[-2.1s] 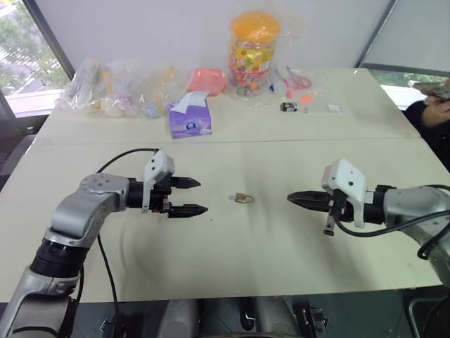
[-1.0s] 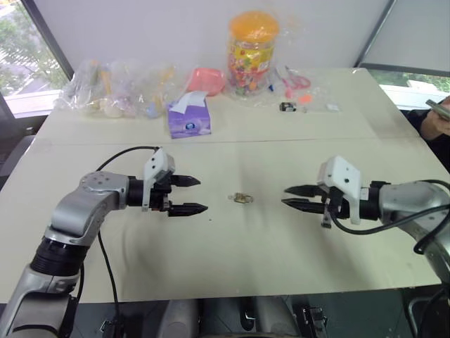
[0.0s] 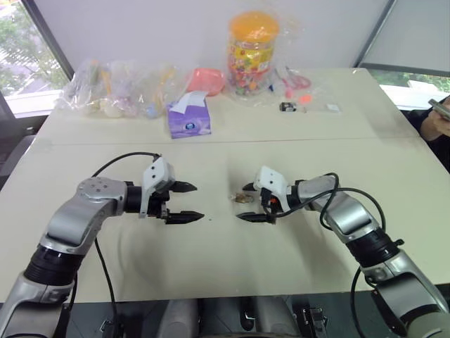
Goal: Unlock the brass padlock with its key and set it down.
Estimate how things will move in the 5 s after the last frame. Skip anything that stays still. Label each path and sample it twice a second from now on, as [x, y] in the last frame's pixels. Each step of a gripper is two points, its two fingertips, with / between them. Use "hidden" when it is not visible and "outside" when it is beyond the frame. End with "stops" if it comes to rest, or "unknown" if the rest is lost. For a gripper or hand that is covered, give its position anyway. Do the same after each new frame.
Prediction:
brass padlock: [243, 199] [239, 196] [237, 170] [233, 162] [233, 163] [233, 164] [233, 164] [234, 163] [236, 163] [234, 171] [233, 178]
small metal key: [233, 197] [227, 194] [225, 170] [221, 162] [221, 163] [221, 164] [221, 164] [222, 164] [224, 163] [222, 172] [220, 179]
left gripper: [198, 189]/[205, 215] [201, 183]/[208, 207] [214, 158]/[221, 172] [222, 159]/[224, 165] [223, 161]/[224, 165] [224, 163]/[224, 165] [224, 163]/[224, 166] [225, 163]/[225, 166] [226, 162]/[226, 165] [223, 166]/[224, 169] [221, 167]/[221, 171]
right gripper: [242, 189]/[236, 215] [235, 192]/[234, 198] [233, 175]/[233, 163] [229, 167]/[229, 154] [229, 168]/[228, 155] [229, 170]/[228, 156] [229, 170]/[229, 156] [230, 169]/[230, 155] [231, 169]/[231, 155] [230, 176]/[229, 163] [229, 183]/[227, 170]

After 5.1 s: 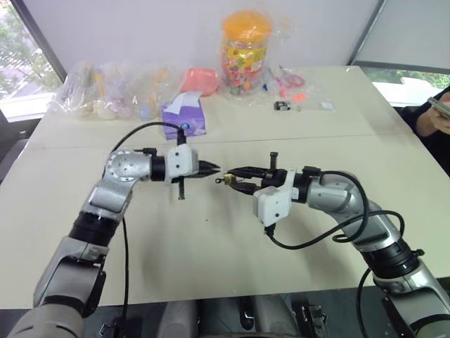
brass padlock: [233, 180] [232, 175] [231, 172] [232, 170] [232, 170] [232, 170] [235, 168] [237, 166] [238, 167] [233, 168] [229, 170]
small metal key: [220, 180] [220, 176] [219, 173] [220, 171] [220, 171] [220, 171] [222, 168] [225, 165] [226, 166] [220, 169] [216, 171]
left gripper: [220, 167]/[221, 171] [217, 169]/[219, 175] [217, 163]/[221, 172] [220, 166]/[221, 170] [221, 168]/[221, 171] [221, 170]/[221, 172] [224, 166]/[224, 169] [228, 164]/[228, 167] [229, 165]/[229, 167] [219, 165]/[221, 170] [212, 165]/[215, 172]
right gripper: [229, 184]/[227, 172] [228, 181]/[227, 168] [227, 177]/[226, 164] [228, 176]/[227, 163] [228, 176]/[227, 163] [228, 175]/[227, 163] [230, 173]/[230, 160] [233, 171]/[232, 158] [233, 172]/[233, 159] [228, 174]/[227, 161] [224, 175]/[223, 161]

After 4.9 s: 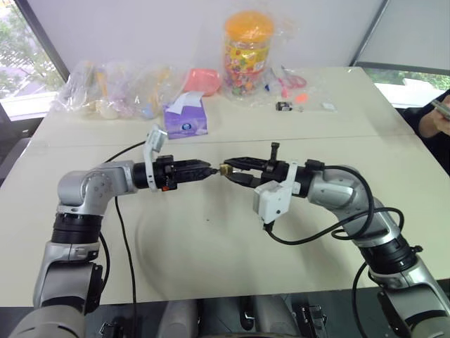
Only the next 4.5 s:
brass padlock: [229, 170] [229, 170] [230, 169] [230, 169] [227, 169] [225, 168] [227, 165] [229, 168] [238, 180] [242, 188]
left gripper: [211, 165]/[214, 173] [217, 165]/[220, 172] [224, 166]/[227, 172] [230, 167]/[233, 172] [225, 166]/[228, 171] [221, 164]/[225, 170] [223, 160]/[227, 167] [226, 163]/[230, 169] [236, 176]/[239, 177] [243, 187]/[245, 188]
right gripper: [224, 175]/[223, 162] [225, 176]/[223, 162] [225, 177]/[224, 163] [226, 177]/[224, 164] [235, 166]/[236, 156] [241, 161]/[244, 156] [239, 170]/[239, 170] [242, 180]/[241, 182] [259, 195]/[259, 197] [270, 203]/[269, 206]

